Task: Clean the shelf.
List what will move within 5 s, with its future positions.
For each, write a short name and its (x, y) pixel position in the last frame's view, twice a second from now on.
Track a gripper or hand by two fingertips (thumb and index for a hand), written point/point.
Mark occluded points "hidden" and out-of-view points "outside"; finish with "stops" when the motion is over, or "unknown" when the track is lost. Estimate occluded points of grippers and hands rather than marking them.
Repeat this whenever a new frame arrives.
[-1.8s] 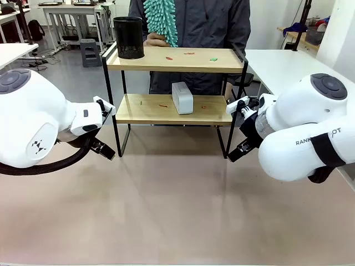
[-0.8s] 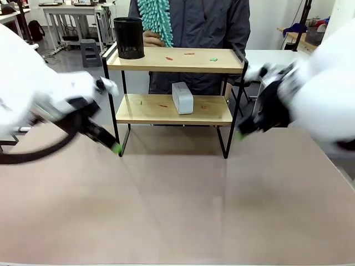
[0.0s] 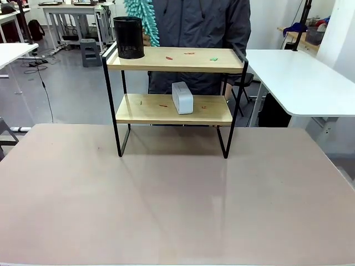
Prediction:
turquoise microfiber duster: (140, 10) (97, 26) (78, 54) (78, 63) (77, 61) (77, 60) (77, 60) (78, 60) (66, 54) (44, 78) (21, 111)
hand on the left: (144, 32)/(150, 37) (111, 31)/(114, 39) (91, 40)/(93, 50) (88, 46)/(90, 55) (88, 45)/(90, 54) (90, 44)/(92, 53) (90, 44)/(92, 53) (90, 44)/(92, 53) (89, 75)/(94, 89) (104, 88)/(106, 99) (123, 94)/(121, 101)
hand on the right: (223, 98)/(225, 106) (221, 98)/(223, 106) (220, 98)/(221, 106) (219, 98)/(221, 106) (220, 98)/(222, 106) (221, 98)/(223, 106) (221, 98)/(223, 106) (221, 98)/(223, 106) (217, 99)/(219, 108) (211, 101)/(212, 110) (204, 102)/(206, 112)
robot's left gripper: outside outside outside outside (22, 39)/(28, 72) (59, 47)/(63, 79) (68, 63)/(68, 69) (68, 63)/(69, 69) (58, 60)/(59, 64) outside outside

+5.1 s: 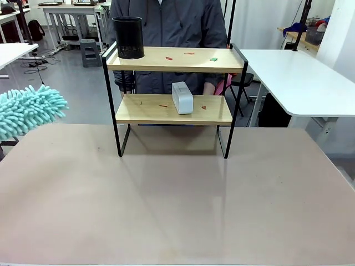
turquoise microfiber duster: (17, 117) (16, 114) (16, 114) (18, 119) (59, 118) (90, 120) (97, 114) (104, 108) (113, 104) (124, 105) (141, 105)
white digital clock: (183, 98) (183, 98) (191, 62) (190, 14) (190, 14) (187, 9) (196, 8) (205, 7) (212, 6) stops
hand on the left: (127, 95)/(124, 101) (128, 95)/(125, 102) (128, 95)/(125, 102) (128, 96)/(125, 103) outside outside outside outside (152, 115)/(150, 125) (154, 115)/(153, 125) (156, 115)/(155, 125)
hand on the right: (203, 103)/(205, 112) (194, 91)/(168, 91) (197, 55)/(183, 64) (202, 7)/(185, 1) (202, 6)/(186, 0) (200, 2)/(185, 0) (209, 1)/(194, 0) (217, 0)/(203, 0) (223, 0)/(210, 0) stops
robot's left gripper: outside outside outside outside outside (55, 150)/(52, 150) (45, 143)/(43, 143) (76, 141)/(73, 141) (103, 130)/(99, 130) (118, 126)/(115, 127) (137, 128)/(134, 128)

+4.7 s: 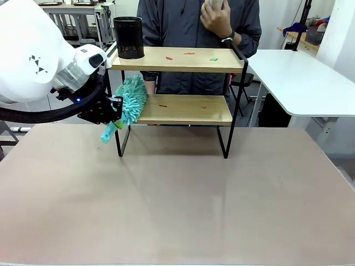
turquoise microfiber duster: (129, 105) (155, 106) (182, 109) (187, 117) (163, 128) (112, 124) (46, 95) (10, 90) (7, 74) stops
black mesh pen holder: (129, 38) (129, 38) (129, 38) (129, 38) (129, 38) (129, 38) (129, 38) (129, 38) (129, 38) (136, 34) (167, 13)
white digital clock: (214, 4) (213, 4) (212, 4) (211, 4) (210, 4) (208, 5) (203, 7) (186, 45) (183, 89) (182, 92) (182, 92)
thin red scrap: (163, 106) (163, 106) hidden (209, 135) (206, 164) stops
short orange scrap: (204, 108) (204, 108) (209, 109) (213, 131) (211, 165) (212, 172) stops
hand on the left: (155, 115)/(154, 125) (156, 115)/(155, 125) outside outside (152, 115)/(151, 125) (153, 115)/(151, 125) (154, 115)/(153, 125) (155, 115)/(153, 125) (147, 80)/(129, 77) (153, 25)/(115, 4) (175, 6)/(165, 2)
hand on the right: (225, 0)/(214, 0) (224, 0)/(212, 0) (223, 0)/(211, 0) (221, 0)/(210, 0) (220, 0)/(209, 0) (218, 2)/(205, 2) (213, 7)/(197, 6) (195, 45)/(184, 45) (189, 82)/(182, 88) (197, 90)/(199, 98) (207, 103)/(210, 112)
robot's left gripper: (124, 128)/(120, 129) (151, 128)/(148, 129) (174, 132)/(171, 132) (168, 138)/(165, 137) (117, 151)/(116, 150) (18, 158)/(21, 157) outside outside outside outside outside

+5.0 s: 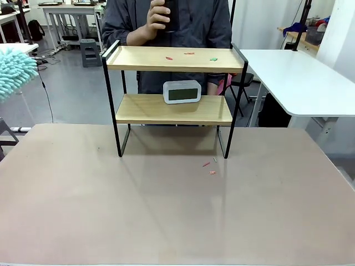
turquoise microfiber duster: (8, 74) (21, 16) (114, 42) (91, 30) (111, 29) (144, 42) (163, 50) (180, 56) (163, 61) (108, 48) (42, 22)
black mesh pen holder: (167, 13) (156, 9) (157, 12) (166, 11) (190, 10) (204, 10) (207, 11) (200, 12) (196, 13) stops
thick red scrap: (169, 58) (169, 58) (169, 58) (169, 58) (169, 58) (169, 58) hidden hidden (217, 192) stops
long orange scrap: (189, 54) (189, 54) (189, 54) (189, 54) (189, 54) (190, 54) (197, 55) hidden (224, 178) stops
thick green scrap: (214, 59) (214, 59) (214, 59) (214, 59) (214, 59) (214, 59) (214, 59) (228, 67) (230, 126) (227, 163) (227, 163)
hand on the left: (175, 6)/(165, 2) (164, 2)/(152, 0) (165, 4)/(151, 1) (175, 4)/(162, 1) (198, 3)/(190, 0) (212, 3)/(203, 0) (215, 4)/(207, 1) (208, 4)/(200, 1) (205, 6)/(196, 2) stops
hand on the right: (207, 103)/(210, 112) (202, 103)/(204, 112) (202, 103)/(204, 112) (207, 103)/(209, 112) (219, 104)/(221, 113) (228, 112)/(229, 120) (231, 114)/(232, 124) (228, 114)/(229, 123) stops
robot's left gripper: outside outside (100, 63)/(96, 66) (76, 52)/(73, 54) (106, 47)/(102, 49) (131, 58)/(128, 59) (149, 66)/(145, 67) (159, 72)/(156, 73) (112, 73)/(111, 75) (68, 45)/(69, 47) outside

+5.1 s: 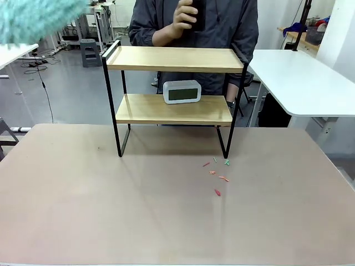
turquoise microfiber duster: (29, 17) (28, 88) (24, 75) (23, 73) (23, 73) hidden (113, 83) (119, 94) (161, 131) (169, 138) (170, 139)
black mesh pen holder: (193, 13) (146, 21) (139, 34) (138, 37) stops
hand on the left: (202, 5)/(193, 2) (161, 17)/(129, 4) (160, 24)/(119, 4) (158, 77)/(138, 73) (157, 115)/(155, 125) (158, 115)/(158, 125) stops
robot's left gripper: outside outside outside outside outside outside (40, 137)/(44, 138) (38, 136)/(42, 138) (73, 152)/(77, 153) (69, 148)/(73, 150) (72, 149)/(76, 151)
robot's right gripper: outside outside outside outside outside outside (347, 115)/outside (335, 104)/(346, 72) (237, 122)/(237, 92) (215, 148)/(216, 116) (226, 152)/(229, 123)

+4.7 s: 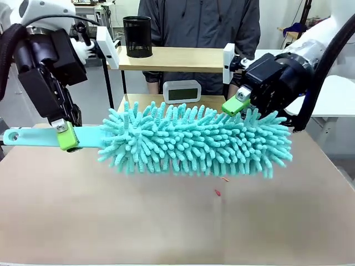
turquoise microfiber duster: (169, 139) (170, 139) (170, 139) (172, 140) (191, 129) (270, 70) (345, 16) (332, 78) (335, 84) (336, 82) (327, 83)
hand on the right: (227, 114)/(228, 122) (226, 114)/(227, 122) (226, 114)/(227, 122) (226, 114)/(227, 122) (226, 114)/(227, 122) outside (227, 113)/(228, 122) (234, 119)/(239, 126) (307, 68)/(292, 88) (312, 58)/(314, 62) (299, 58)/(308, 57)
robot's left gripper: (71, 150)/(75, 151) (72, 149)/(76, 151) (72, 148)/(76, 150) (73, 148)/(77, 150) (57, 115)/(82, 132) outside outside/(12, 77) outside/(5, 75) stops
robot's right gripper: (221, 147)/(225, 114) (224, 153)/(226, 137) (225, 151)/(225, 149) (226, 153)/(226, 149) (229, 150)/(230, 145) (305, 94)/(310, 87) outside (345, 108)/(346, 103) outside outside outside

